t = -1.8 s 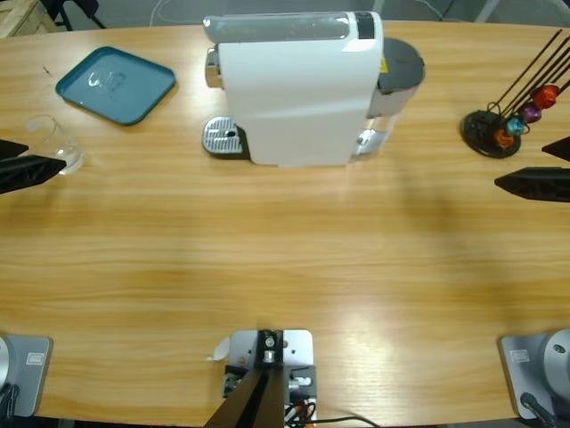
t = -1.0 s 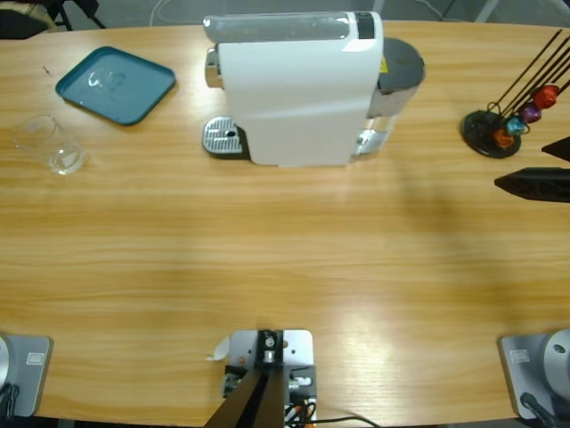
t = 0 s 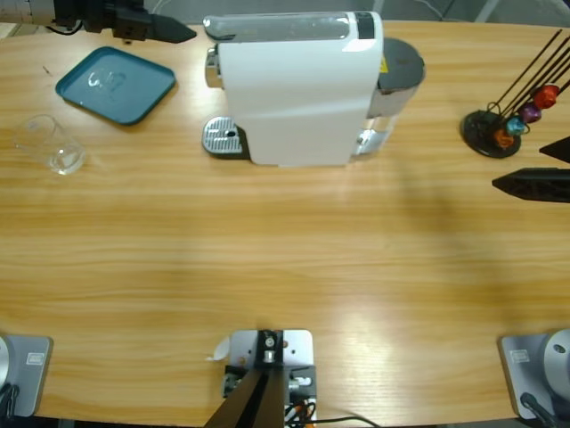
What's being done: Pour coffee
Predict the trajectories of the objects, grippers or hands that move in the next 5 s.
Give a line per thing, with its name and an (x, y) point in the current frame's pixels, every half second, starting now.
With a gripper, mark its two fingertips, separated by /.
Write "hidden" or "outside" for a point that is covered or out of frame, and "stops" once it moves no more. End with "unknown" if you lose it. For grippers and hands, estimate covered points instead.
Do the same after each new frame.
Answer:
silver coffee machine lever: (276, 28) (276, 28) (276, 28) (317, 14) (337, 7) stops
robot's left gripper: (176, 16)/outside (190, 5)/(190, 5) (194, 12)/(194, 12) outside outside (84, 82)/(116, 141) (67, 87)/(98, 146) (78, 96)/(108, 153) (91, 105)/(120, 162) stops
robot's right gripper: (523, 181)/(567, 152) (523, 181)/(567, 152) (523, 181)/(567, 152) (523, 181)/(567, 152) (522, 157)/outside (548, 106)/outside (540, 108)/outside (545, 107)/outside (562, 103)/(562, 103) (565, 98)/(565, 98) outside

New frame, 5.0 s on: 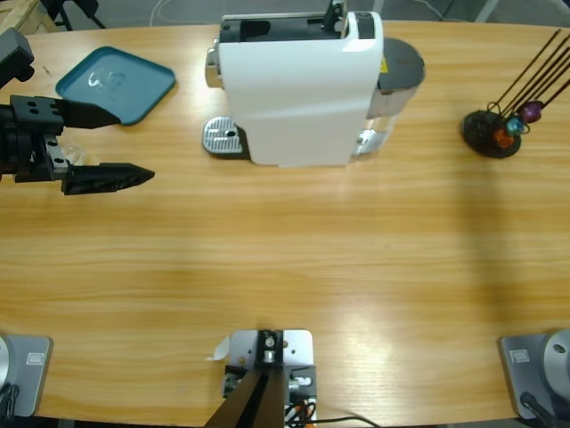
silver coffee machine lever: (337, 7) (337, 7) (337, 7) (337, 7) (337, 7) (337, 7) (339, 7) (339, 7) (339, 7) (321, 10) (298, 15)
red coffee capsule: hidden hidden (235, 0) (218, 2) (242, 11) (250, 30) hidden hidden hidden hidden hidden
robot's left gripper: (93, 108)/(122, 165) (82, 111)/(112, 169) (21, 121)/(52, 183) (20, 120)/(52, 180) (20, 114)/(54, 174) (25, 113)/(59, 172) (32, 110)/(66, 168) (28, 112)/(61, 167) (29, 116)/(61, 172) (39, 140)/(70, 195) (36, 147)/(67, 202)
robot's right gripper: outside (525, 6)/(525, 6) outside outside (265, 9)/(265, 9) (259, 46)/outside outside (426, 24)/(426, 24) outside outside outside

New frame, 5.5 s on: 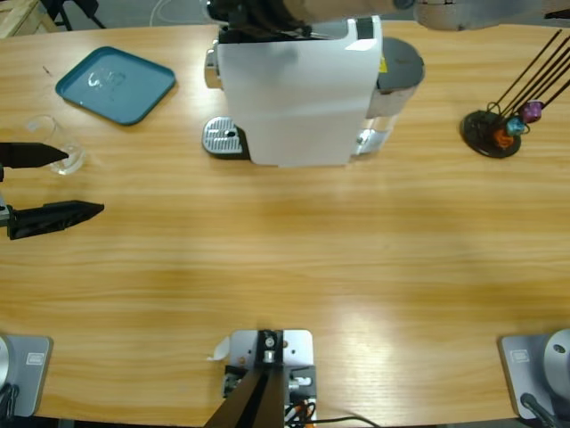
clear glass cup: (50, 144) (50, 144) (50, 144) (50, 144) (50, 144) (50, 144) (53, 145) (86, 149) (136, 137) (178, 118) (195, 113)
robot's left gripper: (37, 148)/(67, 203) (38, 152)/(69, 207) (13, 129)/(56, 173) outside outside/(38, 118) (14, 126)/(60, 125) (36, 124)/(36, 124) (86, 122)/(86, 122) (133, 93)/(133, 93) (180, 96)/(180, 96) (197, 97)/(197, 97)
robot's right gripper: (226, 10)/(226, 10) (243, 26)/(243, 26) outside (326, 67)/(390, 21) (343, 115)/(401, 75) (328, 134)/(383, 96) (325, 145)/(379, 107) (346, 144)/(399, 98) (430, 167)/(481, 124) (461, 171)/(513, 131) (459, 165)/(512, 124)

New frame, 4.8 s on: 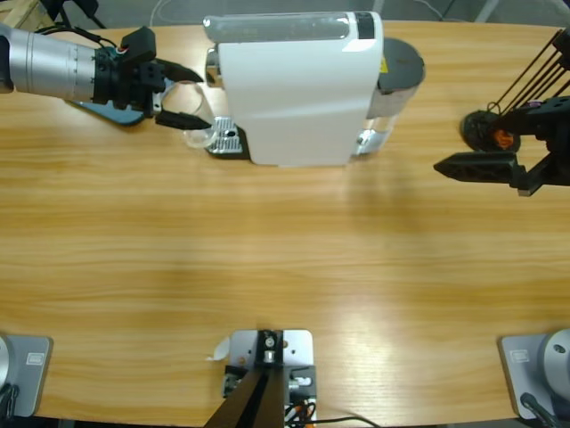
clear glass cup: (190, 114) (203, 111) (208, 115) (209, 117) stops
robot's left gripper: (191, 92)/(191, 92) (204, 89)/(204, 89) (211, 92)/(211, 92) (215, 77)/(218, 107) (216, 66)/(220, 119) (202, 74)/(204, 126) (146, 60)/(159, 116) (76, 70)/(104, 131) (79, 84)/(107, 138) (87, 91)/(114, 143) (99, 99)/(124, 150)
robot's right gripper: (461, 165)/(514, 125) (454, 166)/(506, 126) (453, 167)/(505, 127) (449, 163)/(501, 124) (449, 163)/(501, 124) (449, 163)/(501, 124) (454, 158)/(497, 125) (450, 27)/(450, 27) outside outside outside

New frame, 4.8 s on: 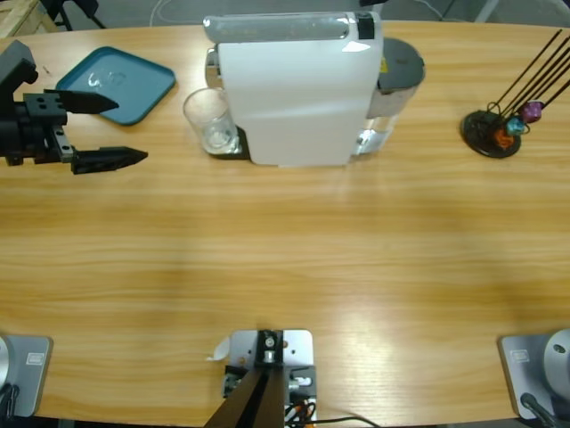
robot's left gripper: (94, 96)/(120, 147) (100, 99)/(125, 150) (100, 98)/(125, 149) (100, 99)/(125, 149) (100, 99)/(125, 148) (101, 100)/(126, 150) (107, 105)/(131, 157) (111, 111)/(136, 160) stops
robot's right gripper: outside outside (353, 4)/outside outside outside outside (456, 121)/(504, 94) (455, 191)/(496, 152) (464, 189)/(501, 152) stops

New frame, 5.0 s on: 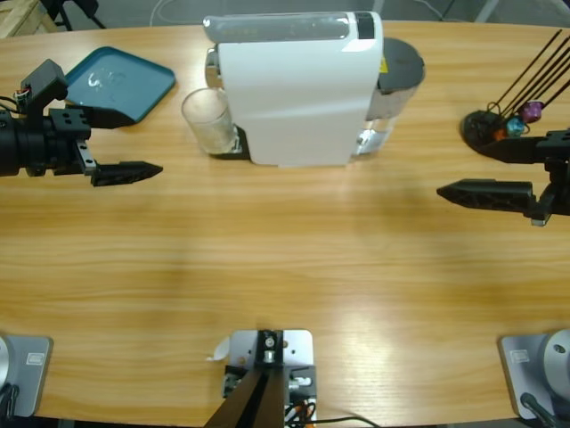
robot's left gripper: (113, 112)/(138, 162) (113, 112)/(138, 162) (113, 112)/(138, 162) (114, 112)/(138, 162) (114, 112)/(138, 162) (114, 112)/(138, 162) (133, 119)/(156, 163) (171, 88)/(193, 125) (184, 84)/(205, 119) (190, 89)/(211, 124) (195, 96)/(208, 118)
robot's right gripper: (466, 190)/(503, 153) (466, 192)/(503, 154) (466, 192)/(503, 154) (466, 193)/(503, 156) (466, 193)/(503, 156) (466, 193)/(503, 156) (462, 195)/(499, 158) (450, 199)/(486, 165) stops

